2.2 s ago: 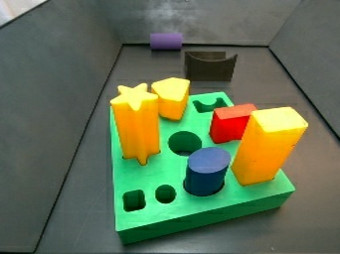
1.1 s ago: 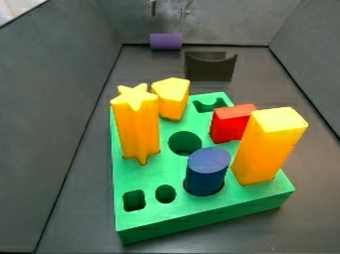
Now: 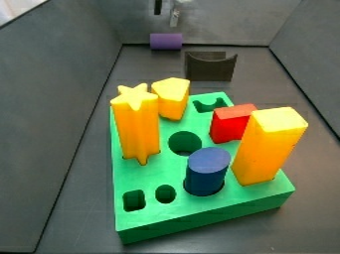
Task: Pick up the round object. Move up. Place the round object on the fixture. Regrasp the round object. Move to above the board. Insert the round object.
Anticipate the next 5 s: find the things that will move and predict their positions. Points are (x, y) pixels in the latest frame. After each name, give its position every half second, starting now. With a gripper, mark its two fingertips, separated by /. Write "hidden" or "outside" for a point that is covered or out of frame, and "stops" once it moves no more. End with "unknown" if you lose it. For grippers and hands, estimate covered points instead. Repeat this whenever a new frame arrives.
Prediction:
purple cylinder: (166, 41) (166, 41) (166, 41) (166, 41) (166, 43) (165, 44) (165, 45) (166, 43) (166, 34) (167, 17) hidden
gripper: (174, 25)/(159, 16) (171, 25)/(162, 15) (173, 34)/(169, 23) (174, 46)/(171, 35) (174, 56)/(174, 43) (174, 52)/(174, 47) (173, 53)/(173, 47) (175, 54)/(175, 48) (175, 39)/(175, 34) (177, 24)/(176, 19) (177, 2)/outside

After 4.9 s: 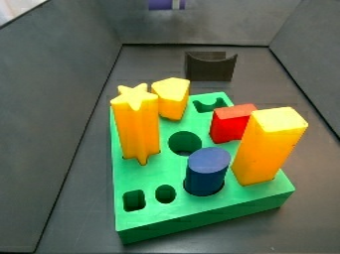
purple cylinder: (167, 3) (177, 2) (183, 2) (192, 2) (202, 3) (208, 5) (211, 7) (214, 10) (213, 31) (212, 46) (213, 48)
gripper: (177, 6)/(177, 2) outside (202, 9)/(193, 5) (206, 9)/(193, 7) (212, 5)/(197, 5) (222, 3)/(207, 5) (221, 3)/(205, 4) (219, 14)/(204, 14) (216, 44)/(202, 43) (216, 62)/(203, 62) (224, 63)/(195, 62)

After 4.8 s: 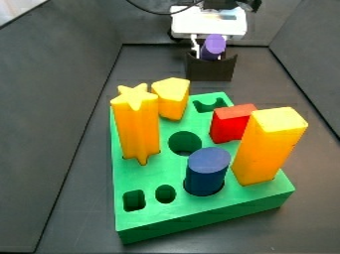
gripper: (216, 62)/(203, 62) (227, 51)/(197, 50) (232, 27)/(200, 26) (240, 8)/(203, 5) (244, 3)/outside (242, 2)/outside outside outside outside outside (229, 19)/(195, 17)

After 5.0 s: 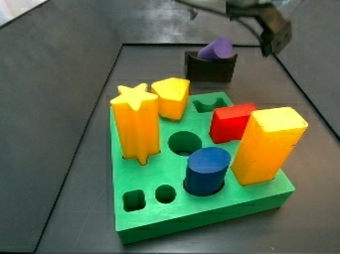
purple cylinder: (215, 49) (215, 49) (215, 49) (215, 47) (218, 32) (225, 11) hidden hidden hidden hidden hidden
gripper: (229, 19)/(195, 17) (225, 42)/(193, 42) (224, 56)/(194, 57) (218, 57)/(200, 57) (224, 35)/(210, 37) (233, 4)/(218, 6) outside outside outside outside outside

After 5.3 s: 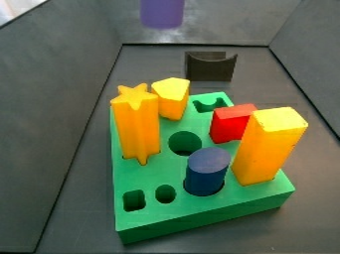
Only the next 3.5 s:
purple cylinder: (162, 4) (184, 29) (195, 55) (189, 83) (186, 102) (187, 118) (188, 125) (188, 129)
gripper: outside (202, 11)/(166, 7) (217, 52)/(184, 47) (203, 86)/(175, 79) (199, 106)/(172, 98) (199, 121)/(174, 112) (199, 127)/(175, 118) (200, 134)/(177, 126)

